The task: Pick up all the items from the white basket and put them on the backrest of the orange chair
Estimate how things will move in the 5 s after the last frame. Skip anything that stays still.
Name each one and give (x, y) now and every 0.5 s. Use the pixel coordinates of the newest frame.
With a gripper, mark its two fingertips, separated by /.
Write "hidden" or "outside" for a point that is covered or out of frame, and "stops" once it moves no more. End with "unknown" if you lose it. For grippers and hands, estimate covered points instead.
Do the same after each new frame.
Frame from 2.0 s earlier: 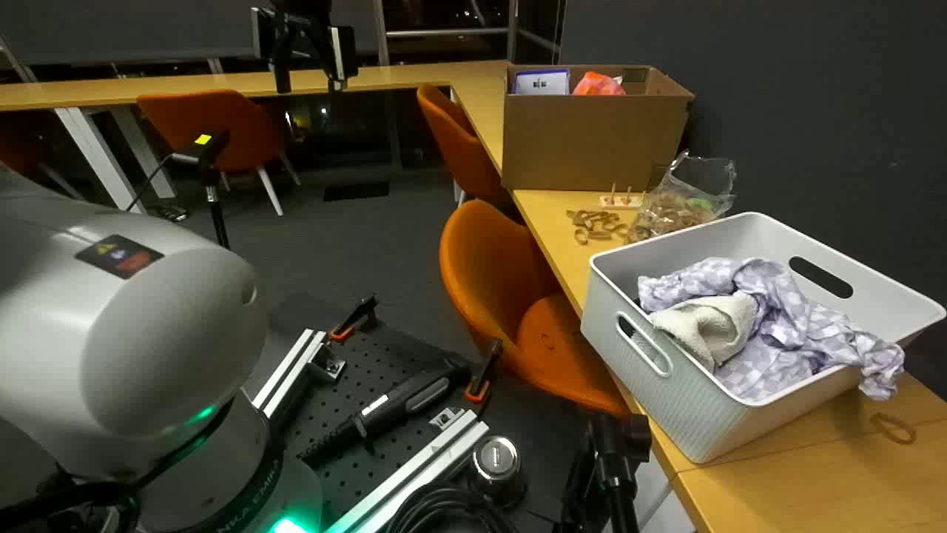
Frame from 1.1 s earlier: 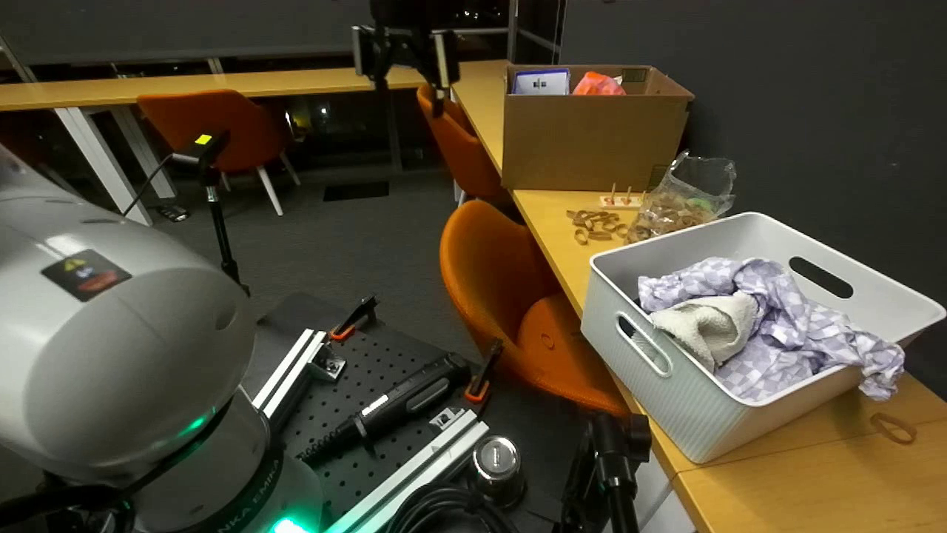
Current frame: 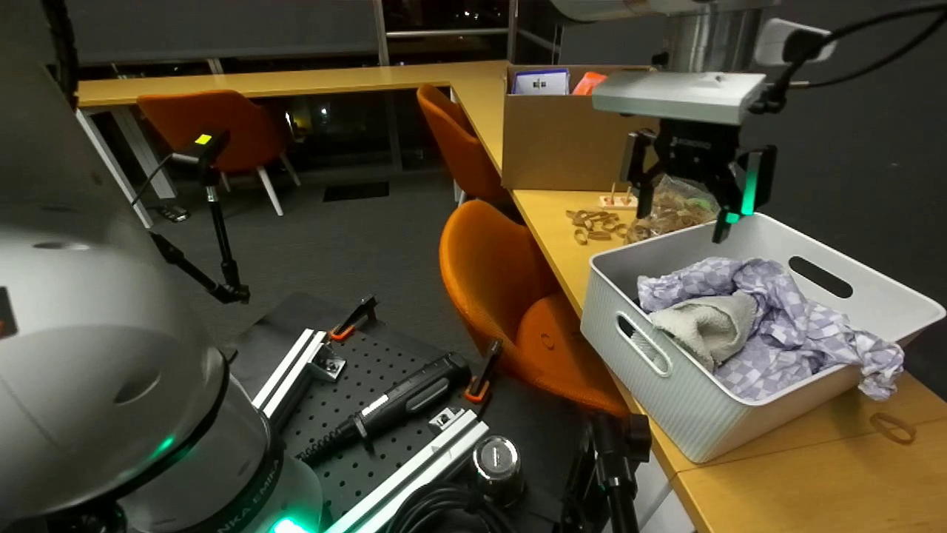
off-white towel: (698, 330) (698, 330) (695, 329) (697, 314) (677, 235) (576, 134) (518, 159) (488, 217) (451, 240) hidden hidden
purple checkered cloth: (771, 327) (771, 327) (771, 329) (769, 324) (762, 297) (749, 309) (744, 318) stops
gripper: (718, 239)/(647, 218) (762, 314)/(693, 282) (722, 315)/(682, 293) (717, 307)/(710, 302) (729, 164)/(726, 164) (607, 31)/(604, 31) (502, 89)/(500, 89) (494, 170)/(492, 171) (431, 177)/(427, 176) (464, 173)/(439, 170) (598, 134)/(549, 130)

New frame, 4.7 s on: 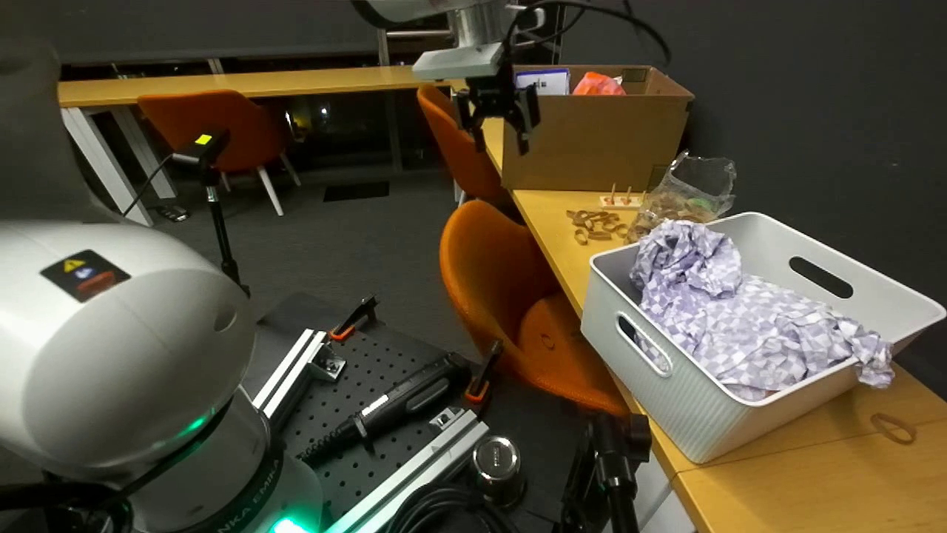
purple checkered cloth: (744, 318) (744, 318) (744, 319) (745, 320) (747, 322) (747, 322) (752, 305) (756, 225) (631, 157) (488, 159) (438, 183)
gripper: (523, 152)/(484, 151) (679, 147)/(622, 137) (840, 310)/(757, 267) (795, 374)/(733, 328) (766, 379)/(722, 341) (758, 364)/(744, 350) (807, 310)/(804, 308) (796, 134)/(793, 133) (619, 36)/(616, 36) (427, 42)/(425, 41) (485, 101)/(483, 101)

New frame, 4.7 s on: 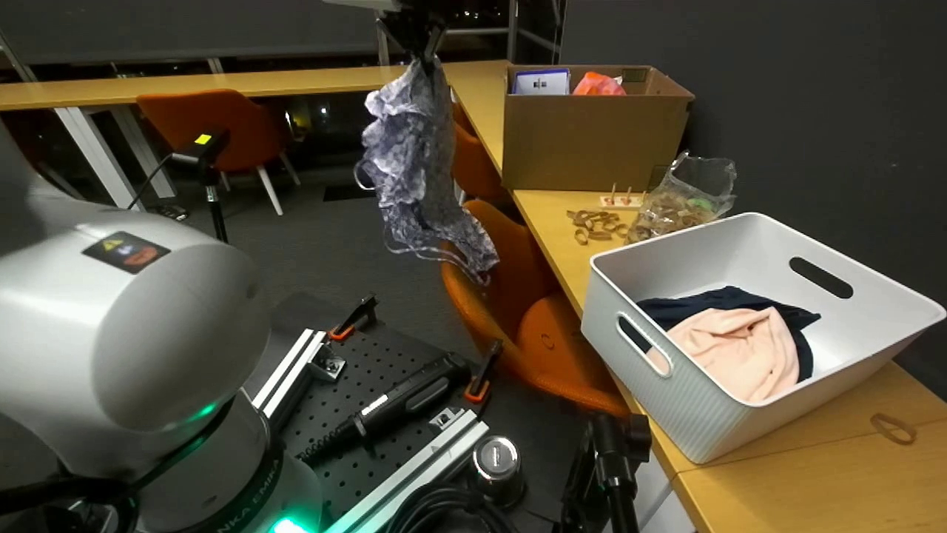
purple checkered cloth: (420, 172) (453, 193) (485, 213) (527, 216) (588, 212) (509, 223) (475, 231) (470, 248) (470, 258) stops
gripper: (433, 73)/(431, 73) (526, 108)/(524, 108) (526, 132)/(524, 133) (585, 138)/(583, 139) (635, 111)/(633, 112) (517, 141)/(515, 141) (446, 154)/(444, 153) (416, 166)/(410, 164) (437, 173)/(413, 162) (551, 144)/(509, 135) (702, 189)/(650, 170)

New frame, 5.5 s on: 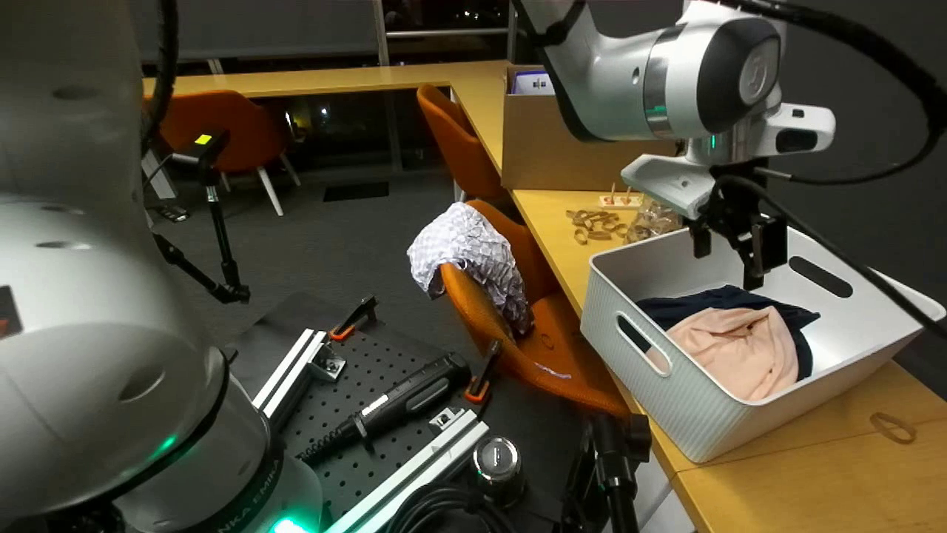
pale pink cloth: (729, 354) (729, 354) (731, 354) (733, 341) (733, 297) (734, 253) (667, 155) (548, 112) (460, 145) (510, 200) (471, 221)
gripper: (752, 286)/(704, 257) (766, 334)/(721, 302) (769, 356)/(733, 325) (750, 346)/(739, 335) (758, 279)/(755, 277) (766, 150)/(764, 150) (691, 30)/(688, 30) outside (454, 39)/(452, 39) (506, 119)/(504, 119) (456, 149)/(454, 149)

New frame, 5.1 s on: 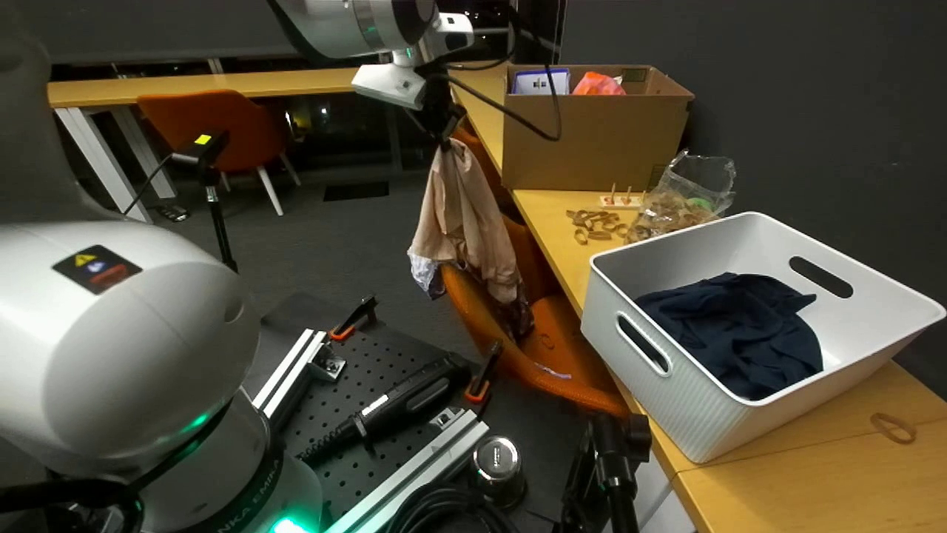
pale pink cloth: (465, 224) (458, 239) (462, 247) stops
navy blue cloth: (729, 335) (729, 335) (729, 335) (729, 335) (729, 335) (729, 335) (729, 335) (729, 335) (731, 336) (738, 337) (751, 320)
gripper: (447, 148)/(445, 147) (425, 155)/(415, 150) (502, 127)/(469, 118) (647, 118)/(593, 103) (738, 200)/(678, 176) (760, 270)/(707, 242) (751, 310)/(705, 281) (743, 316)/(704, 288) (735, 306)/(718, 294) (740, 303)/(737, 301) (793, 270)/(789, 268)

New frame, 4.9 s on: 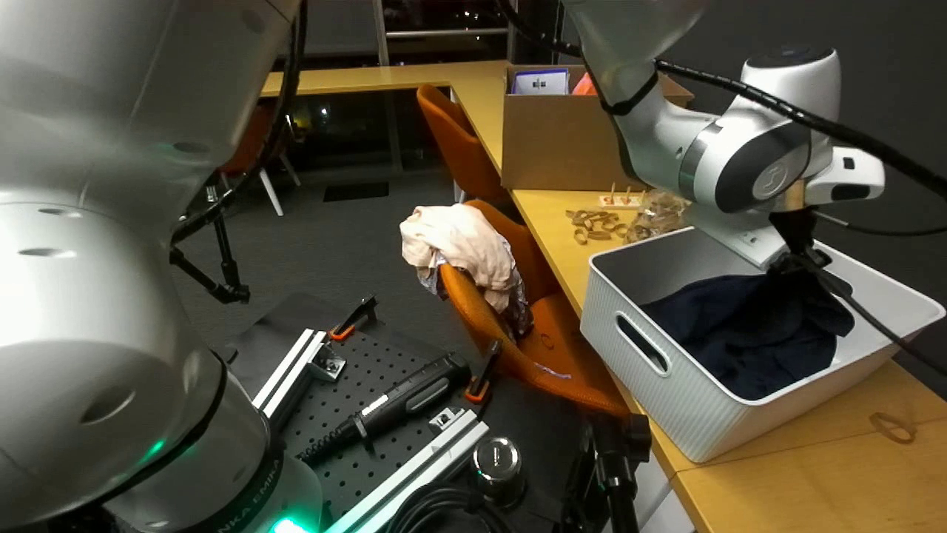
navy blue cloth: (747, 332) (761, 287) (687, 181) (506, 135) (440, 149) (498, 183) (484, 199) (463, 216) (459, 234) (457, 245) (457, 243)
gripper: (777, 283)/(773, 281) (808, 204)/(804, 202) (699, 77)/(695, 77) (504, 27)/(500, 27) (439, 66)/(436, 66) (522, 103)/(520, 104) (485, 130)/(482, 130) (444, 153)/(442, 153) (435, 191)/(433, 191) (436, 227)/(433, 225) (447, 215)/(424, 207)

